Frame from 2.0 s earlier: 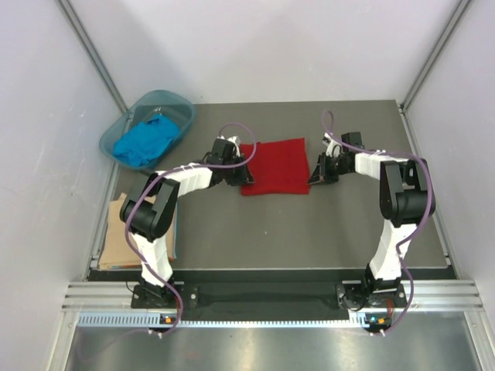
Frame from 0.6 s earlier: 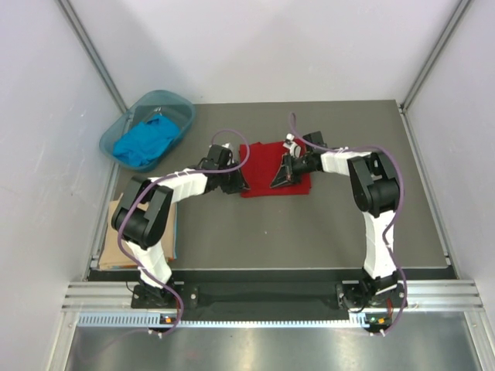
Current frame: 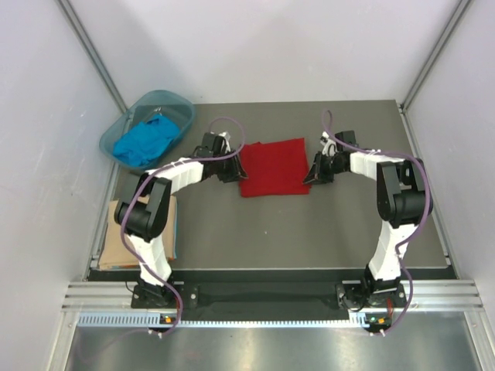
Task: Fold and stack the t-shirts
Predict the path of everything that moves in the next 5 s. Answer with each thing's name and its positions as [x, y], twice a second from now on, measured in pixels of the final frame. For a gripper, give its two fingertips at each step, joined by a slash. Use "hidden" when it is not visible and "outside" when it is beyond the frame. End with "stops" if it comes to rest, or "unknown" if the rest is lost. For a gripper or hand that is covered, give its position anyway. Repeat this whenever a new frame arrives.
red folded t-shirt: [275, 168] [275, 168] [275, 168] [275, 168] [274, 168] [274, 169] [274, 169] [277, 177] [281, 186] stops
robot's left gripper: [242, 178]/[247, 177] [233, 172]/[240, 169] [237, 153]/[245, 149] [241, 150]/[241, 150] [239, 154]/[239, 154] [238, 155]/[238, 155] [238, 155]/[238, 155] [238, 161]/[238, 161] [235, 177]/[243, 173] [241, 177]/[249, 172] [243, 175]/[251, 172]
robot's right gripper: [303, 183]/[303, 183] [309, 182]/[311, 182] [306, 182]/[316, 187] [311, 190]/[311, 190] [317, 193]/[317, 193] [309, 190]/[317, 194] [308, 188]/[309, 189] [315, 196]/[315, 196] [322, 209]/[322, 209] stops

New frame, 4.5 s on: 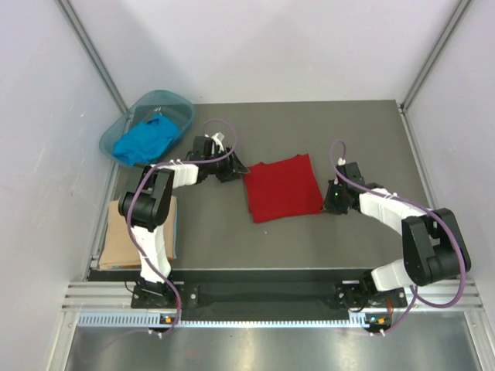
robot's left gripper: [241, 177]/[249, 172] [243, 175]/[251, 172] [244, 179]/[254, 175] [241, 179]/[251, 175] [234, 178]/[242, 173] [211, 186]/[217, 178] [211, 187]/[217, 179] [220, 186]/[225, 178] [240, 184]/[246, 177] [251, 186]/[255, 178] [250, 186]/[255, 177]
robot's right gripper: [323, 210]/[324, 210] [323, 209]/[324, 209] [327, 196]/[328, 196] [325, 194]/[333, 197] [276, 181]/[288, 180] [243, 178]/[256, 173] [247, 189]/[257, 184] [254, 187]/[254, 187] [259, 189]/[259, 189] stops

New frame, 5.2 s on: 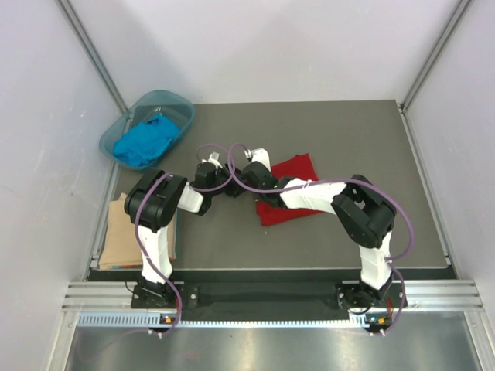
red folded t-shirt: [286, 192] [281, 193] [274, 194] [252, 197] [224, 201] [203, 206] [183, 212] [179, 217] [175, 221] [165, 220] [162, 220]
robot's left gripper: [252, 185]/[256, 178] [251, 184]/[251, 184] [242, 187]/[242, 187] [219, 192]/[219, 192] [191, 199]/[191, 199] [178, 196]/[178, 196] [162, 202]/[162, 202] [157, 208]/[157, 208] [146, 226]/[146, 226] [125, 225]/[125, 225] [121, 230]/[121, 230]
robot's right gripper: [259, 189]/[259, 189] [261, 194]/[271, 191] [284, 192]/[293, 191] [288, 203]/[296, 203] [254, 194]/[261, 194] [220, 199]/[227, 200] [199, 208]/[205, 208] [209, 214]/[215, 214] [241, 207]/[247, 208] [249, 205]/[256, 206] [201, 189]/[211, 190]

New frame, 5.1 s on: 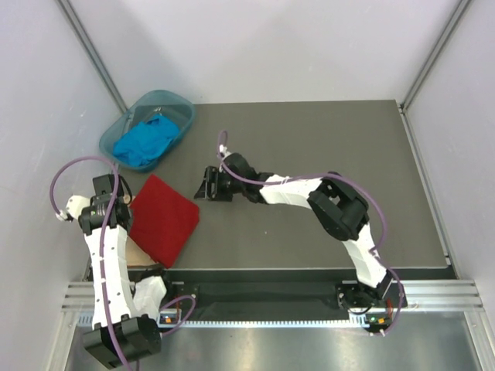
red folded t-shirt: [162, 220] [161, 220] [159, 220] [149, 216] [141, 218] [140, 222] stops
robot's left gripper: [122, 229]/[122, 229] [121, 229]/[121, 229] [119, 230]/[119, 230] [109, 233]/[109, 233] [104, 246]/[104, 246] [101, 261]/[104, 245] [102, 248]/[105, 230] [102, 241]/[104, 223] [177, 168]/[198, 154] [248, 189]/[270, 192] [243, 182]/[266, 188]
robot's right gripper: [195, 198]/[208, 199] [189, 211]/[200, 213] [189, 210]/[189, 210] [176, 189]/[176, 189] [166, 189]/[166, 189] [164, 192]/[170, 191] [178, 192]/[187, 192] [198, 184]/[211, 182] [272, 165]/[296, 165] [328, 179]/[355, 183] [332, 183]/[360, 189]

